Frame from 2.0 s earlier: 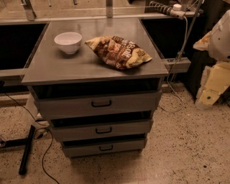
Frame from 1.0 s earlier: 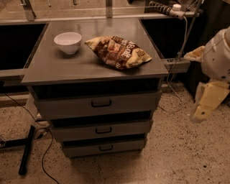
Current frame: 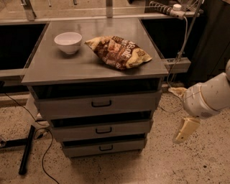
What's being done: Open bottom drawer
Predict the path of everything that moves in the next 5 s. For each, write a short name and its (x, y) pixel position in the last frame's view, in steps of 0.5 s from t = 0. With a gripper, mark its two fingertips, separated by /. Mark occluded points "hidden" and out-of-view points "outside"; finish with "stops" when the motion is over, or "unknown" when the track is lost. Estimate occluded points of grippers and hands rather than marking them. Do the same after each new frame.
robot gripper with yellow fingers: (169, 90)/(176, 142) (167, 93)/(174, 143) (166, 98)/(173, 145) (165, 105)/(172, 148) (163, 110)/(169, 150) (159, 114)/(165, 153) (155, 120)/(161, 158) (151, 128)/(157, 165) (147, 135)/(153, 169) (145, 135)/(150, 169) (143, 136)/(146, 168)

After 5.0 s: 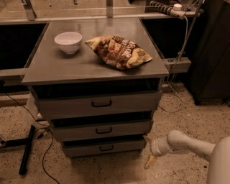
robot gripper with yellow fingers: (143, 136)/(146, 168) (145, 137)/(143, 166) (143, 136)/(141, 165) (141, 136)/(139, 164) (138, 135)/(136, 163) (137, 135)/(134, 160) (135, 134)/(133, 158) (136, 134)/(133, 156) (135, 134)/(131, 154) (133, 137)/(130, 148) (136, 144)/(135, 151)

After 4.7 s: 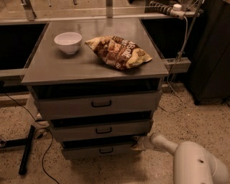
robot gripper with yellow fingers: (133, 138)/(130, 148) (138, 148)/(137, 152) (140, 151)/(139, 157) (139, 151)/(139, 161) (139, 151)/(138, 166) (141, 142)/(140, 172) (139, 139)/(138, 169) (136, 137)/(135, 165) (136, 136)/(133, 161) (135, 136)/(132, 158) (134, 138)/(132, 155)

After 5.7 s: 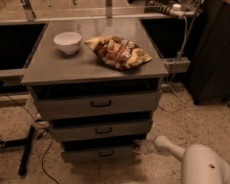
gray drawer with black handle: (104, 148) (104, 147) (105, 147) (105, 148) (105, 149) (104, 150) (105, 150) (105, 150) (105, 151) (105, 152) (105, 153)
robot gripper with yellow fingers: (133, 141)/(132, 150) (133, 140)/(132, 149) (133, 140)/(132, 148) (133, 142)/(132, 150) (133, 144)/(133, 152) (133, 147)/(133, 154) (133, 147)/(133, 154) (134, 147)/(133, 155) (135, 146)/(134, 158) (135, 148)/(134, 158) (135, 151)/(134, 159)

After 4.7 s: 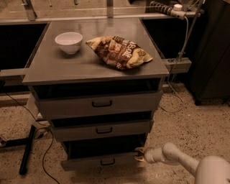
gray drawer with black handle: (105, 152) (105, 153) (105, 153) (105, 153) (105, 153) (105, 153) (105, 155) (105, 157) stops
robot gripper with yellow fingers: (135, 149)/(134, 157) (135, 152)/(134, 159) (135, 153)/(135, 160) (135, 153)/(135, 160) (135, 152)/(134, 159) (135, 151)/(135, 162) (137, 155)/(137, 162) (138, 159)/(138, 167) stops

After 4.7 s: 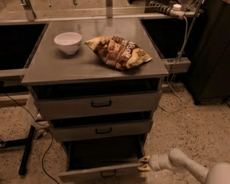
gray drawer with black handle: (105, 158) (105, 158) (105, 157) (105, 159) (106, 161) (106, 162) (106, 163) (105, 165) stops
robot gripper with yellow fingers: (138, 160)/(138, 168) (138, 159)/(138, 169) (138, 158)/(138, 170) (139, 163)/(139, 170) (140, 166)/(141, 174) (140, 167)/(141, 174) (141, 170)/(141, 177) (142, 173)/(142, 181) (143, 175)/(143, 183) (143, 174)/(143, 183) (143, 173)/(143, 183)

